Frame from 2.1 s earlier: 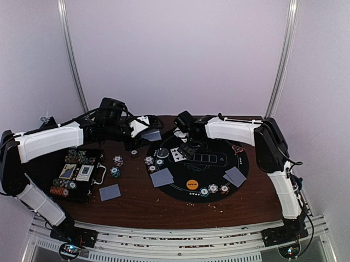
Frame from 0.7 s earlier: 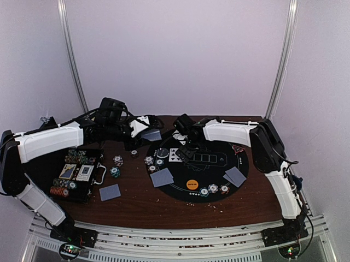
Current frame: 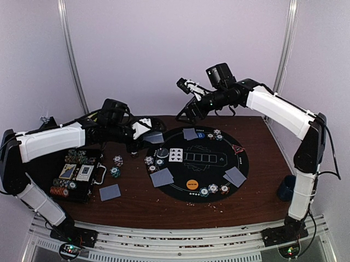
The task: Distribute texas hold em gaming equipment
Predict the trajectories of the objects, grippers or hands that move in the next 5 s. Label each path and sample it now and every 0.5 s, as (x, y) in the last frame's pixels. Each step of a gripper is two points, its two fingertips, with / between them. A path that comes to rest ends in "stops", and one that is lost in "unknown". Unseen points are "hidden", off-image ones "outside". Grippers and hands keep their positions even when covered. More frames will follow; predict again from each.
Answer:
blue-backed card deck: (154, 138) (156, 142) (157, 146) stops
black spades playing card: hidden hidden (159, 148) (161, 147) (165, 146) (175, 136) (197, 122) (195, 142) (189, 157) (186, 160) (185, 159)
left gripper: (164, 130)/(157, 139) (165, 134)/(159, 143) (167, 138)/(160, 147) stops
right gripper: (177, 119)/(192, 124) (166, 137)/(180, 141) (161, 143)/(171, 146) (163, 142)/(168, 145) (169, 140)/(170, 143) (178, 133)/(180, 135) (199, 120)/(201, 122) (196, 144)/(199, 147) (189, 161)/(191, 162) (185, 163)/(187, 165) (182, 162)/(187, 166)

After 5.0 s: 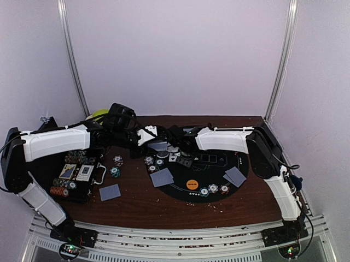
right gripper: (182, 162)/(187, 166) (180, 156)/(188, 162) (179, 151)/(189, 158) (190, 149)/(200, 157) (192, 154)/(202, 161) (189, 157)/(200, 164) (189, 147)/(200, 154) (182, 138)/(196, 143) (168, 144)/(184, 146) (160, 150)/(176, 151) (159, 147)/(174, 148)

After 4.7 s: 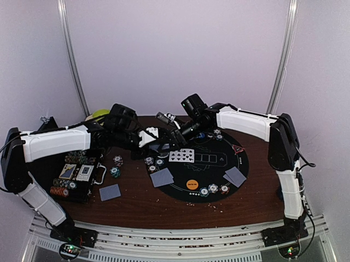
left gripper: (170, 140)/(162, 148) (170, 139)/(162, 148) (170, 140)/(162, 148) (170, 143)/(162, 151) (173, 147)/(162, 152) (174, 146)/(163, 151) (174, 146)/(164, 151) (175, 149)/(163, 153) stops

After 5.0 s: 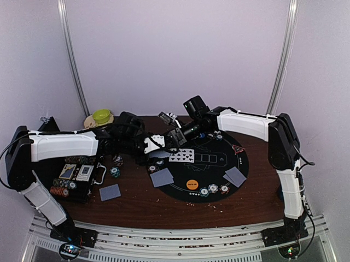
right gripper: (162, 148)/(172, 150) (162, 149)/(171, 150) (162, 149)/(171, 150) (164, 147)/(173, 149) (167, 145)/(176, 147) (168, 143)/(178, 146) (169, 143)/(179, 145) (170, 143)/(180, 146) (169, 145)/(179, 148) (165, 147)/(175, 149) (164, 148)/(173, 150)

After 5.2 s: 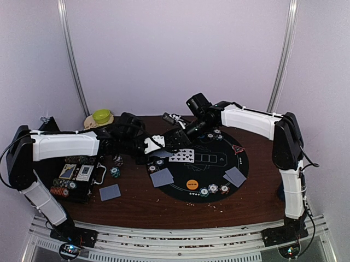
red hearts playing card: (161, 153) (162, 153) (162, 153) (169, 148) (187, 138) (204, 138) (202, 147) (199, 154) (197, 159) stops
right gripper: (164, 149)/(172, 151) (165, 150)/(170, 152) (167, 150)/(169, 151) (175, 144)/(177, 146) (194, 135)/(196, 137) (209, 137)/(212, 139) (207, 149)/(209, 151) (202, 157)/(205, 159) (196, 163)/(199, 164) (194, 164)/(197, 165) (190, 163)/(197, 167)

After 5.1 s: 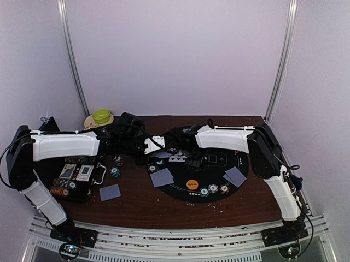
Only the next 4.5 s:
right gripper: (189, 163)/(197, 167) (193, 155)/(202, 160) (196, 147)/(206, 152) (200, 139)/(211, 145) (228, 133)/(237, 140) (235, 137)/(242, 142) (232, 143)/(240, 147) (230, 145)/(239, 149) (232, 147)/(239, 151) (233, 150)/(238, 152)

